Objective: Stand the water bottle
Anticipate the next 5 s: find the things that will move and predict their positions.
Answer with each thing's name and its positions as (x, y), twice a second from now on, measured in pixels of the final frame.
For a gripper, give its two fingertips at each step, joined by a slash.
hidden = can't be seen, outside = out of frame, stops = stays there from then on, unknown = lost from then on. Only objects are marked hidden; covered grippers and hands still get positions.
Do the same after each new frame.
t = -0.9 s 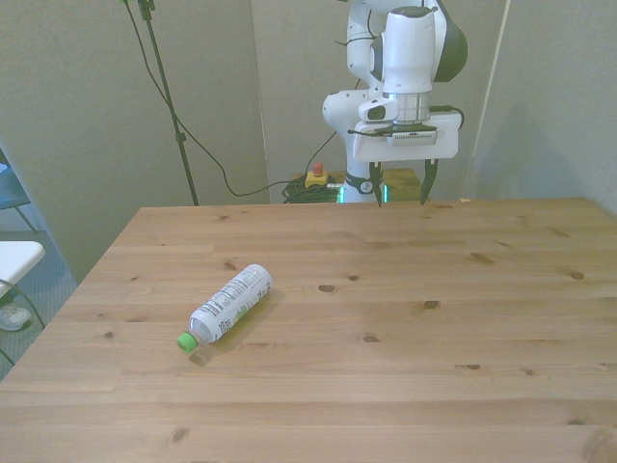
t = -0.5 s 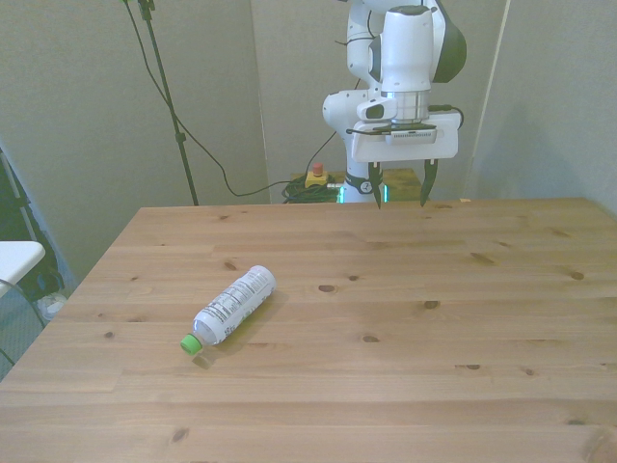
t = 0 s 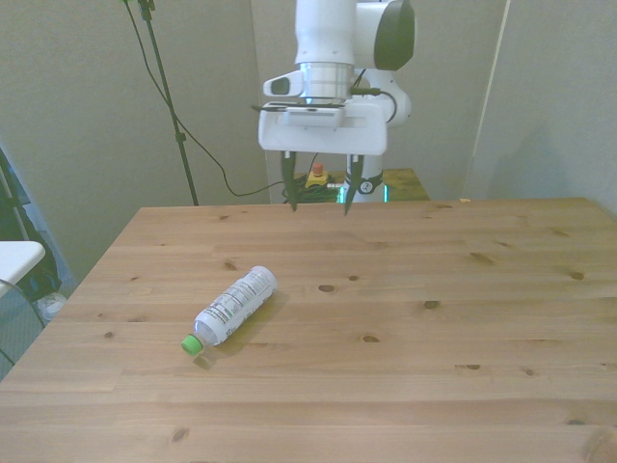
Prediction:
water bottle with green cap: (233, 308) (233, 308) (233, 308) (233, 308) (233, 308) (229, 306) (234, 306) (290, 280) (379, 279) (413, 273) (453, 308)
robot gripper: (294, 211)/(345, 215) (209, 268)/(259, 282) (176, 312)/(220, 330) (169, 334)/(210, 353) (175, 339)/(206, 355) (181, 345)/(201, 355) (189, 345)/(209, 354) (255, 293)/(283, 295) (367, 269)/(397, 273) (408, 245)/(441, 252) (453, 277)/(486, 286)

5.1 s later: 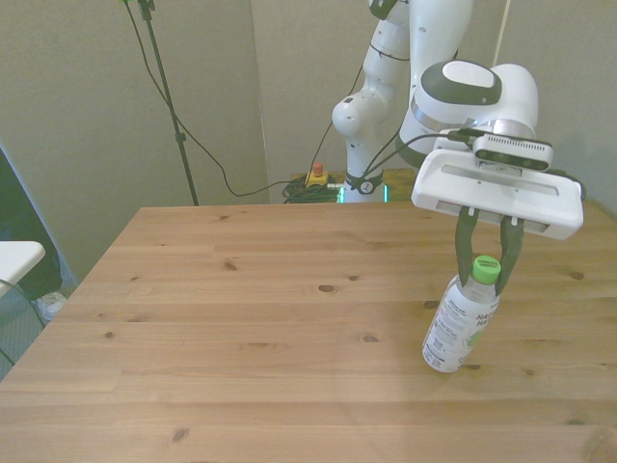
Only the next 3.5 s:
water bottle with green cap: (462, 317) (451, 316) (441, 315) (433, 314) stops
robot gripper: (464, 287)/(496, 295) (449, 285)/(487, 295) (434, 284)/(477, 295) (420, 275)/(468, 286) (410, 230)/(464, 242) (400, 186)/(461, 198) (384, 188)/(437, 192) (375, 186)/(422, 185)

